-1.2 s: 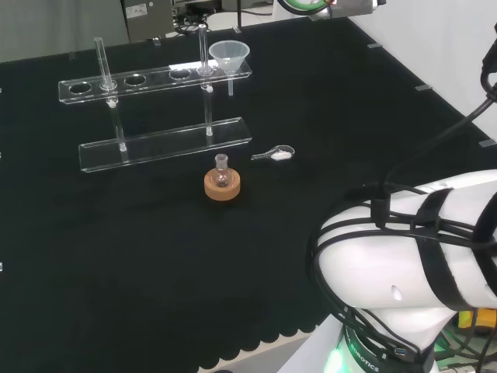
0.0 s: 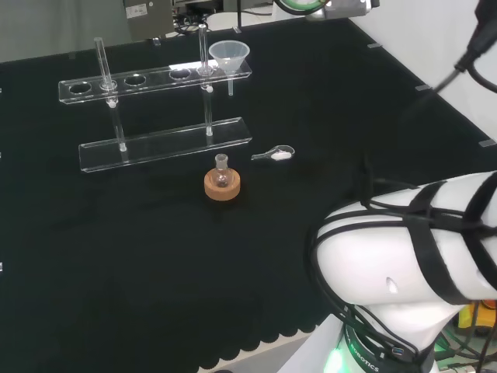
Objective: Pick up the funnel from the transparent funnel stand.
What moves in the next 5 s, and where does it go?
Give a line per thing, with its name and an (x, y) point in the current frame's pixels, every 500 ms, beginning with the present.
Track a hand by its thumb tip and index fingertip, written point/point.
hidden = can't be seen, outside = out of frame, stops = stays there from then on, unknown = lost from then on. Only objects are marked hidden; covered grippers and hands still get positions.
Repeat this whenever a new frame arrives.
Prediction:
white robot hand: outside outside outside (221, 9)/(217, 2) (222, 27)/(215, 5) (219, 42)/(212, 10) (214, 54)/(208, 14) (221, 63)/(207, 20) (224, 68)/(207, 23) stops

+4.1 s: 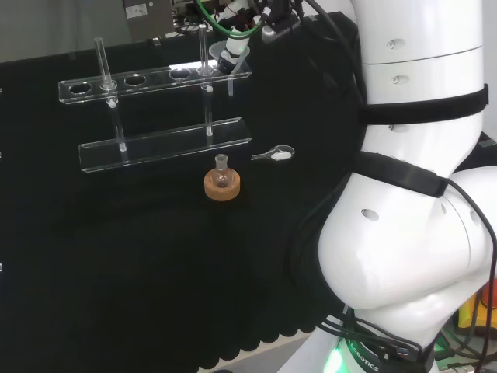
translucent plastic funnel: (230, 59) (230, 59) (230, 59) (230, 59) (230, 59) (229, 61) (230, 56) (231, 50) (233, 42) (238, 29) (241, 21)
white robot hand: (224, 69)/(207, 24) (225, 70)/(207, 26) (225, 72)/(207, 28) (225, 73)/(207, 30) (228, 72)/(210, 33) (230, 74)/(214, 37) (230, 69)/(215, 33) (230, 65)/(217, 29) (233, 57)/(221, 23) (239, 45)/(227, 11) (243, 38)/(231, 4)

